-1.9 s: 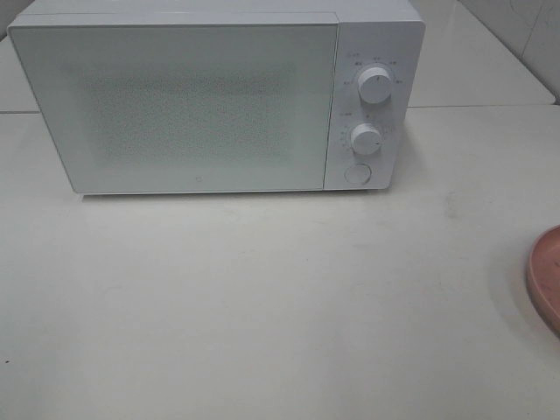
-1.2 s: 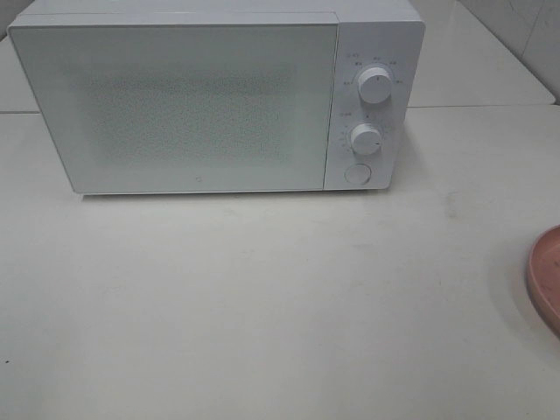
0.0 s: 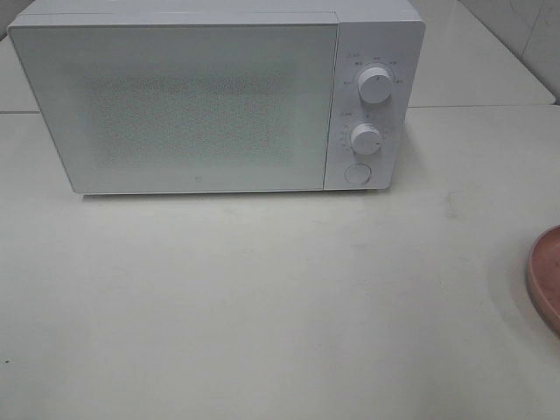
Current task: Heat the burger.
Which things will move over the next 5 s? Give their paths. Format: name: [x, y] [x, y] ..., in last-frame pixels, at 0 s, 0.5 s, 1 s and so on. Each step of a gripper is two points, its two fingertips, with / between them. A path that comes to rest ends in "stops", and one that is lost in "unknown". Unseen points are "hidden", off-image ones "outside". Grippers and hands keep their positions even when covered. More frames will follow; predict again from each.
black robot gripper: outside [546, 144]/[551, 138] [504, 125]/[511, 117] [479, 136]/[488, 125] [427, 163]/[436, 152] [421, 169]/[429, 159] [416, 175]/[422, 165] [410, 185]/[415, 175] [414, 199]/[416, 189] [393, 206]/[394, 197] [366, 212]/[367, 203]

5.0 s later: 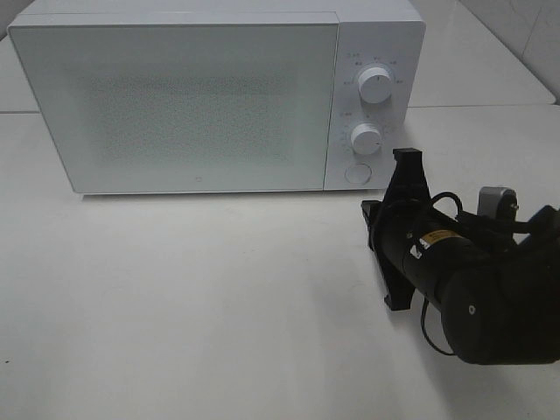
white microwave door: [187, 108] [187, 108] [187, 108] [187, 108] [187, 108] [187, 113] [186, 117] [178, 127] [143, 161] [109, 195] [95, 208]
black robot gripper: [366, 212]/[367, 203] [366, 192]/[367, 185] [357, 179]/[358, 172] [355, 177]/[356, 170] [359, 174]/[360, 167] [357, 174]/[358, 167] [355, 175]/[356, 168] [354, 174]/[355, 167] [354, 169]/[355, 162] [355, 165]/[356, 158] [367, 171]/[368, 164]

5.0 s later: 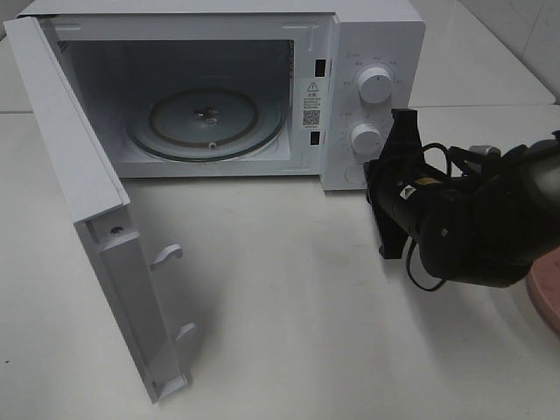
black robot gripper: [367, 171]/[368, 164] [370, 213]/[374, 206] [381, 238]/[387, 231] [406, 253]/[415, 251] [414, 272]/[467, 255] [449, 300]/[528, 266] [496, 294]/[556, 257] [506, 286]/[558, 251] [498, 294]/[558, 269] [505, 305]/[557, 292] [531, 306]/[551, 297]

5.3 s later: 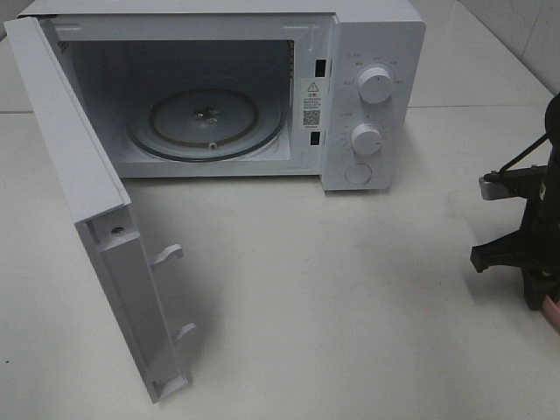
pink plate: [558, 283] [558, 270] hidden hidden [558, 238] [558, 234] [543, 226] [508, 217] [466, 207] [407, 206] [356, 205]
burger: hidden hidden hidden hidden hidden hidden hidden [521, 173] [475, 158] [398, 159] [331, 157]
black robot gripper: [535, 308]/[551, 297] [555, 303]/[558, 291] [558, 286]/[558, 276] [558, 273]/[558, 264] [545, 279]/[552, 268] [532, 280]/[542, 268] [514, 280]/[522, 266] [489, 280]/[496, 264] [466, 276]/[470, 258] [426, 273]/[430, 256] [392, 269]/[396, 252]

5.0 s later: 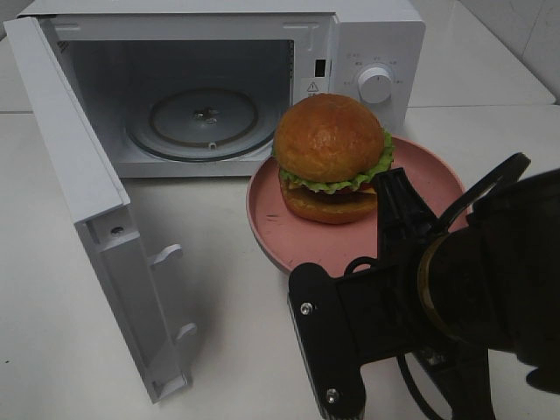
pink plate: [356, 205] [330, 204] [306, 187] [307, 177] [294, 192] [307, 203] [297, 193] [294, 196] [287, 188] [257, 163] [226, 149]
burger: [331, 157] [302, 156] [277, 141] [276, 133] [262, 150] [279, 159] [269, 151] [264, 156] [259, 149] [234, 125] [206, 111]
black robot gripper: [392, 269]/[396, 252] [373, 264]/[376, 248] [358, 243]/[361, 227] [362, 228]/[365, 214] [358, 237]/[361, 222] [374, 240]/[378, 225] [369, 227]/[373, 212] [368, 228]/[371, 214] [355, 217]/[359, 202] [319, 188]/[323, 175] [282, 171]/[285, 158]

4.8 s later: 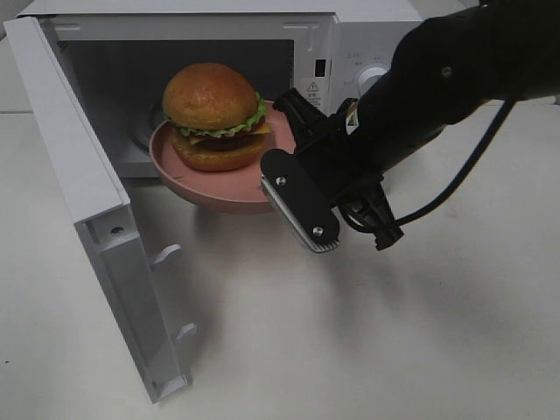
pink plate: [236, 153] [211, 142] [207, 127] [201, 111] [200, 104] [202, 110] [205, 116] stops
burger: [214, 116] [193, 103] [192, 92] [189, 80] [189, 73] [191, 79] [193, 85] stops
black robot gripper: [295, 177]/[298, 164] [262, 162]/[265, 150] [242, 149]/[245, 139] [226, 134]/[229, 125] [216, 128]/[219, 119] [211, 136]/[214, 127] [219, 150]/[215, 94] [231, 157]/[230, 77] [263, 186]/[271, 98] [296, 214]/[311, 122] [328, 237]/[362, 148]

